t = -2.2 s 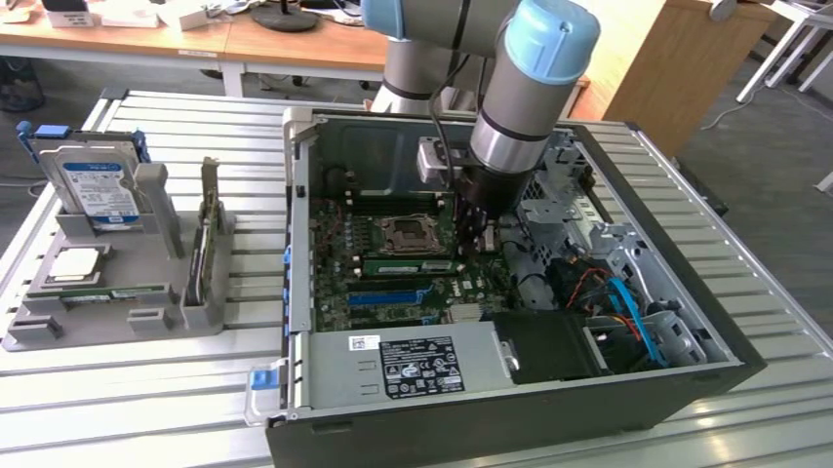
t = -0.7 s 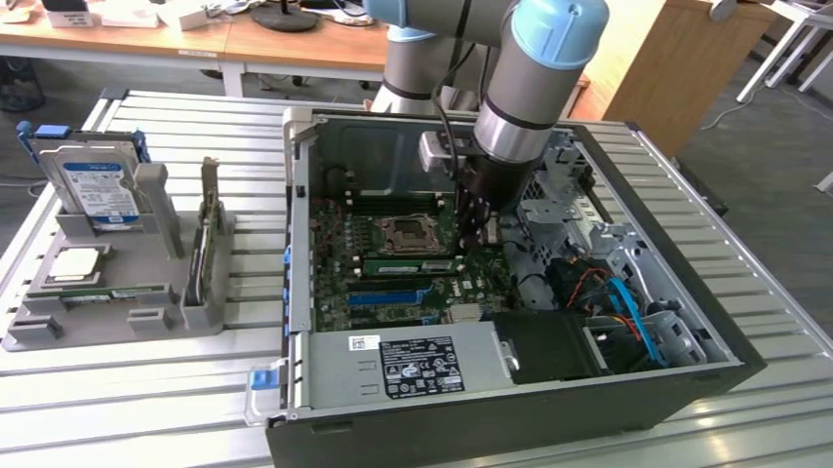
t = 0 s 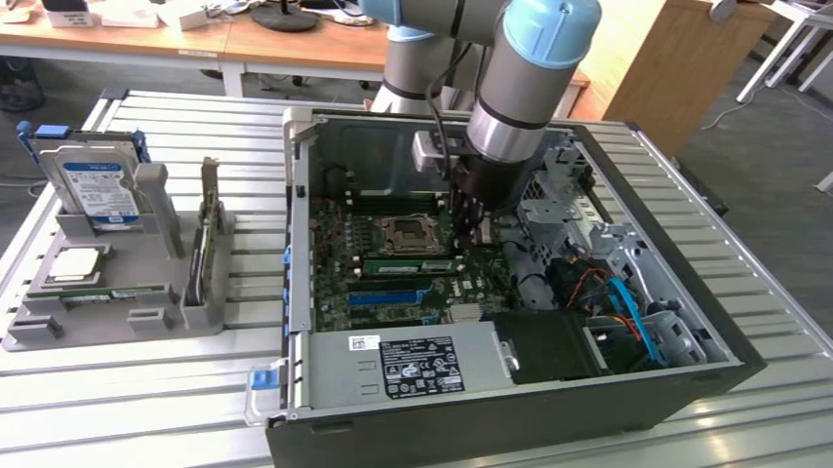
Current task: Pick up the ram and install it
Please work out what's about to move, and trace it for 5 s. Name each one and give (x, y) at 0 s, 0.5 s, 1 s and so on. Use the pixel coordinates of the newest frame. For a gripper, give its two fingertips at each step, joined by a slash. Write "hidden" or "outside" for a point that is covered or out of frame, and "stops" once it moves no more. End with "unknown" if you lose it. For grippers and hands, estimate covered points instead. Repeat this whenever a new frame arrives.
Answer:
black robot gripper: (458, 250)/(461, 247) (451, 250)/(453, 247) (441, 250)/(444, 247) (431, 250)/(434, 247) (423, 251)/(426, 248) (415, 252)/(418, 249) (406, 253)/(409, 251) (400, 254)/(402, 251) stops

